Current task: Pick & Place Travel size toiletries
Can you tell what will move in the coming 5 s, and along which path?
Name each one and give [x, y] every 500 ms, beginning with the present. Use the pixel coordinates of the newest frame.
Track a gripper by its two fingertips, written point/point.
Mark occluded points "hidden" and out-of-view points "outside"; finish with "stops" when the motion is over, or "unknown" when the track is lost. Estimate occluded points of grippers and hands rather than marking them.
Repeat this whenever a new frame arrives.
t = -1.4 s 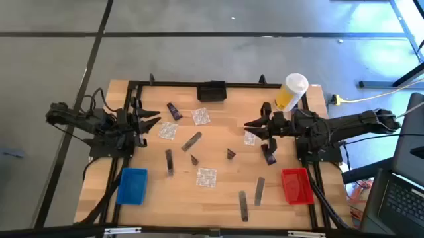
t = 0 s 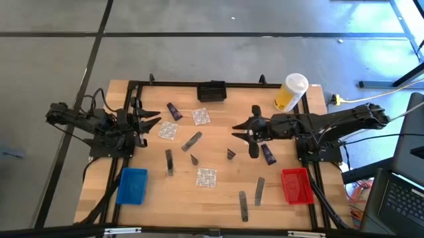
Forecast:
robot's left gripper: [162, 114]/[163, 118] [162, 114]/[162, 118] [162, 114]/[162, 118] [162, 114]/[162, 118] [159, 102]/[161, 106] [147, 90]/[151, 92] stops
robot's right gripper: [232, 134]/[233, 129] [230, 147]/[231, 142] [229, 149]/[229, 144] [229, 149]/[230, 145] [229, 155]/[231, 149] [231, 158]/[233, 152] [231, 157]/[233, 150] [231, 155]/[232, 152] [232, 152]/[232, 152] [238, 155]/[238, 155] [253, 161]/[253, 161]

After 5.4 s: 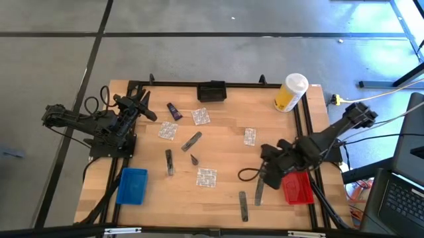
robot's right gripper: [268, 168]/[268, 168] [287, 171]/[287, 171] [299, 177]/[299, 177] [296, 174]/[296, 174] [290, 176]/[290, 176] [290, 176]/[290, 176] [289, 179]/[295, 175] [287, 176]/[293, 170] [276, 162]/[279, 159] [273, 156]/[274, 155] [269, 153]/[270, 152]

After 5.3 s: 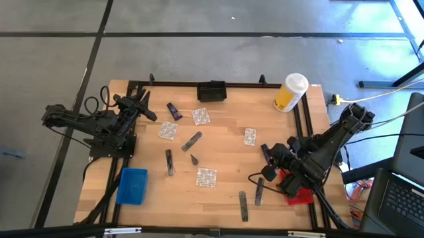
robot's left gripper: [147, 90]/[151, 91] [147, 90]/[151, 92] [147, 90]/[151, 92] [147, 90]/[151, 92] [147, 90]/[151, 92] [147, 90]/[151, 92] [147, 90]/[151, 92] [146, 89]/[150, 91] [152, 90]/[155, 93] [161, 96]/[163, 99] [177, 84]/[183, 90]
robot's right gripper: [265, 151]/[266, 150] [264, 152]/[265, 151] [263, 152]/[264, 151] [263, 152]/[264, 152] [263, 147]/[263, 147] [253, 134]/[253, 134] [245, 120]/[245, 120] [250, 124]/[250, 124] [261, 118]/[261, 117] stops

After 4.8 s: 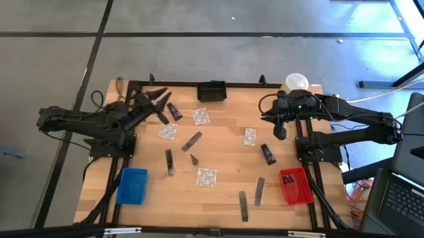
silver foil packet: [201, 116] [201, 116] [201, 116] [201, 116] [201, 116] [201, 116] [201, 117] [201, 117] [208, 109] [217, 100] [212, 88]
robot's left gripper: [169, 88]/[173, 92] [195, 86]/[199, 94] [200, 90]/[205, 96] [195, 103]/[200, 107] [192, 110]/[198, 113] [191, 112]/[197, 115] [193, 113]/[197, 115] [195, 114]/[195, 114] [205, 115]/[205, 115] [210, 96]/[210, 96] [205, 81]/[205, 81]

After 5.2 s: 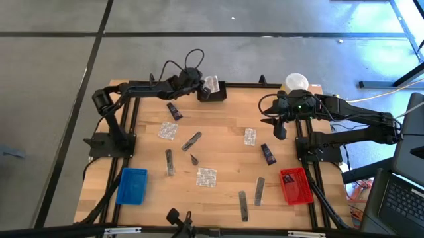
silver foil packet: [211, 84] [210, 87] [212, 91] stops
robot's left gripper: [205, 82]/[205, 82] [204, 84]/[204, 84] [206, 88]/[206, 88] [207, 88]/[209, 90] [207, 87]/[210, 91] [201, 95]/[204, 99] [184, 114]/[187, 118] [173, 133]/[175, 137] [170, 141]/[170, 149] [170, 145]/[168, 158] [177, 157]/[170, 168]

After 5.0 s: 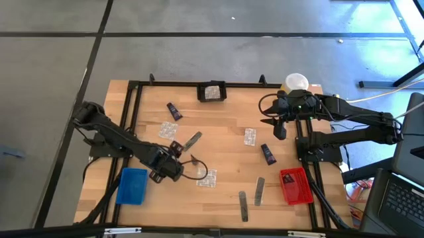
robot's left gripper: [177, 157]/[170, 168] [174, 168]/[165, 176] [176, 170]/[166, 177] [176, 171]/[170, 175] [175, 171]/[170, 174] [174, 171]/[171, 174] [174, 171]/[171, 173] [174, 171]/[173, 172] [171, 172]/[171, 172] [173, 185]/[173, 185] [151, 193]/[151, 193]

